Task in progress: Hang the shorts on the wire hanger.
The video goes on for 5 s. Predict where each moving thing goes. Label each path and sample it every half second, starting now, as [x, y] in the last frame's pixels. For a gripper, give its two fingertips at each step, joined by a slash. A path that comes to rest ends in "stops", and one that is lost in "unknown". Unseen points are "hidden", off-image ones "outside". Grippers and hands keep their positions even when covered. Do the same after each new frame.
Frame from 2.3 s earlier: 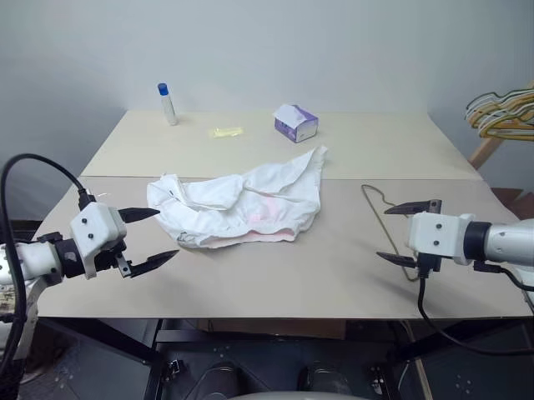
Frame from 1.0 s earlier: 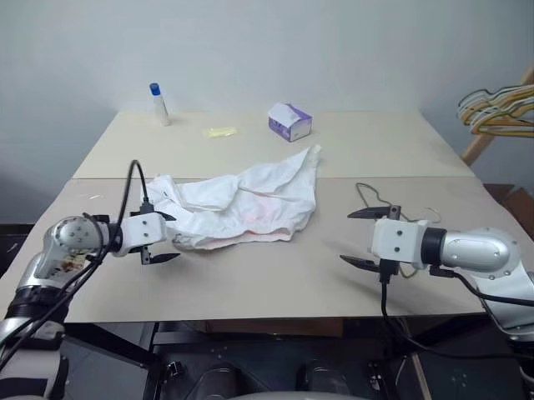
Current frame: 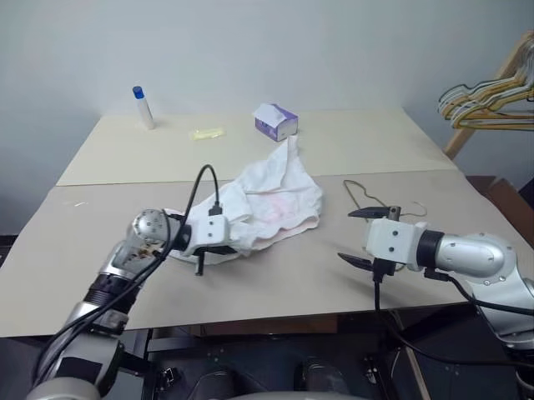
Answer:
white shorts: [253, 208] [249, 212] [246, 214] [245, 214] [250, 216] [257, 218] [260, 218] [261, 217] [258, 213] [253, 212] [264, 137]
green wire hanger: [383, 222] [377, 219] [377, 218] [377, 218] [377, 218] [376, 218] [376, 218] [378, 219] [373, 218] stops
left gripper: [236, 246]/[238, 251] [228, 230]/[225, 262] [168, 207]/[175, 241] [148, 214]/[158, 248] [160, 218]/[161, 250] [177, 220]/[166, 248] [186, 228]/[172, 250] [187, 238]/[180, 252] [175, 247]/[172, 255] [158, 264]/[158, 269] [148, 132]/[150, 135]
right gripper: [348, 214]/[338, 253] [329, 221]/[322, 260] [268, 232]/[271, 264] [245, 240]/[248, 260] [261, 244]/[262, 259] [283, 249]/[284, 258] [291, 248]/[291, 254] [286, 245]/[288, 251] [285, 241]/[287, 247] [285, 239]/[286, 244] [308, 120]/[310, 122]

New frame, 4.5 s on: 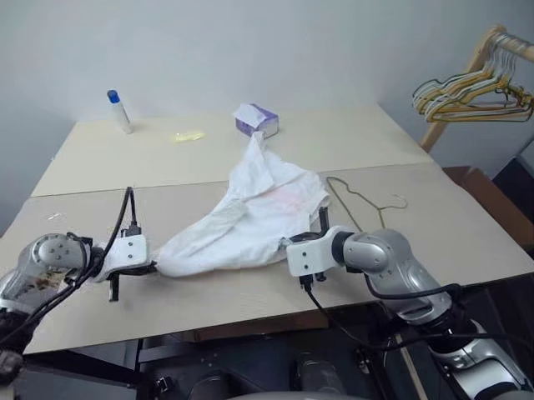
white shorts: [253, 212] [264, 137] [275, 62] [243, 150] [246, 230] [242, 241] [236, 251] [232, 253] stops
green wire hanger: [368, 217] [369, 217] [370, 217] [371, 219] [385, 223] [383, 222] [379, 221] [373, 219] [368, 218] [371, 214] [331, 166]
left gripper: [158, 264]/[158, 269] [148, 132]/[150, 135] [138, 0]/[143, 0] [153, 187]/[155, 193] [165, 295]/[165, 301] [162, 296]/[157, 319] [175, 255]/[173, 296] [220, 192]/[231, 238] [243, 185]/[256, 230] [236, 190]/[255, 224] [261, 158]/[271, 172]
right gripper: [285, 239]/[286, 244] [308, 120]/[310, 122] [330, 0]/[333, 0] [296, 181]/[297, 186] [298, 256]/[300, 261] [314, 256]/[322, 277] [340, 233]/[341, 265] [363, 207]/[346, 227] [365, 225]/[352, 236] [369, 227]/[363, 233] [336, 195]/[332, 198]

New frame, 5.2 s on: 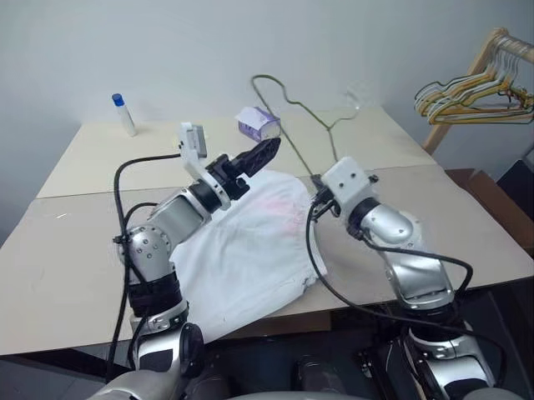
green wire hanger: [307, 138] [276, 140] [272, 137] [255, 128] [215, 110] [221, 106] [228, 112] [245, 111] [309, 96] [373, 222] [377, 248]
left gripper: [278, 138]/[280, 142] [269, 133]/[272, 136] [264, 134]/[266, 136] [243, 122]/[246, 125] [193, 106]/[196, 108] [198, 102]/[200, 105] [203, 110]/[206, 112] [215, 128]/[220, 134] [229, 171]/[243, 187] [231, 210]/[239, 242] [231, 219]/[239, 253]
right gripper: [315, 176]/[311, 178] [291, 184]/[288, 187] [289, 181]/[279, 192] [292, 179]/[277, 199] [292, 194]/[286, 211] [268, 204]/[262, 223] [260, 215]/[258, 218] [267, 209]/[264, 212] [310, 197]/[308, 201] [383, 276]/[381, 279] [385, 289]/[383, 292]

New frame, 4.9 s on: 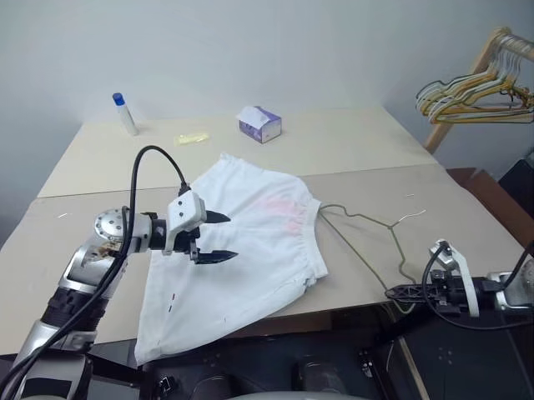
white shorts: [229, 253] [229, 253] [231, 253] [242, 248] [244, 243] [239, 245] [234, 252] [230, 258] [227, 257] [225, 256] [223, 255]
green wire hanger: [380, 250] [366, 239] [347, 228] [340, 211] [324, 182] [291, 178] [268, 189] [253, 195] [253, 190] [248, 178] [246, 170]
left gripper: [231, 219]/[239, 253] [232, 218]/[241, 252] [231, 221]/[239, 255] [229, 224]/[238, 258] [218, 180]/[230, 216] [209, 138]/[219, 176] [219, 159]/[221, 189] [223, 176]/[223, 195] [218, 177]/[225, 188] [212, 170]/[218, 180] [210, 164]/[216, 174]
right gripper: [386, 291]/[385, 294] [378, 282]/[376, 286] [365, 271]/[363, 274] [354, 251]/[353, 254] [346, 221]/[344, 224] [329, 211]/[327, 214] [313, 216]/[311, 219] [303, 217]/[300, 221] [307, 207]/[302, 216] [346, 175]/[326, 198] [307, 218]/[295, 230]

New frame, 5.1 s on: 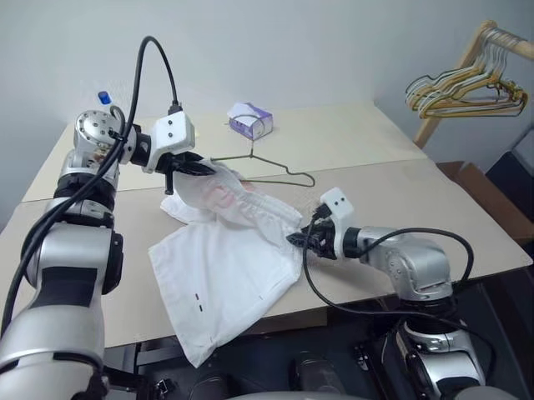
white shorts: [223, 255] [225, 251] [250, 242] [263, 235] [271, 227] [272, 225] [272, 227] [272, 232] [273, 234] [289, 227] [344, 214]
green wire hanger: [246, 169] [250, 162] [247, 162] [248, 167] [250, 170] [254, 164] [255, 163] [256, 172] [261, 173] [305, 165] [407, 156]
left gripper: [209, 162]/[215, 173] [209, 158]/[217, 169] [206, 159]/[214, 170] [208, 161]/[214, 172] [209, 162]/[216, 173] [214, 159]/[221, 169] [214, 158]/[222, 168] [216, 163]/[223, 173] [216, 141]/[225, 165] [217, 112]/[229, 155] [231, 118]/[246, 161]
right gripper: [295, 230]/[286, 238] [302, 221]/[300, 224] [329, 201]/[326, 204] [340, 187]/[337, 190] [332, 158]/[330, 162] [305, 151]/[303, 155] [301, 173]/[299, 177] [301, 171]/[294, 181] [304, 176]/[298, 184] [338, 180]/[334, 185] [426, 172]/[422, 177]

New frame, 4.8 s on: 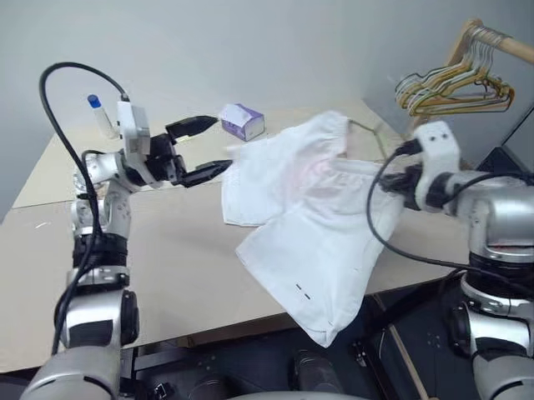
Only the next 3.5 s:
white shorts: [313, 217] [390, 210] [455, 202] [462, 206] [468, 209] [469, 209] [471, 214] [488, 233]
green wire hanger: [360, 154] [476, 158] hidden hidden hidden hidden hidden hidden
left gripper: [219, 119]/[233, 161] [250, 117]/[267, 161] [249, 113]/[270, 155] [248, 118]/[268, 160] [248, 123]/[266, 165] [249, 124]/[267, 168] [231, 135]/[251, 175] [192, 182]/[217, 212]
right gripper: [381, 178]/[378, 183] [492, 163]/[488, 168] outside outside outside outside [492, 55]/[466, 71] [334, 120]/[303, 152]

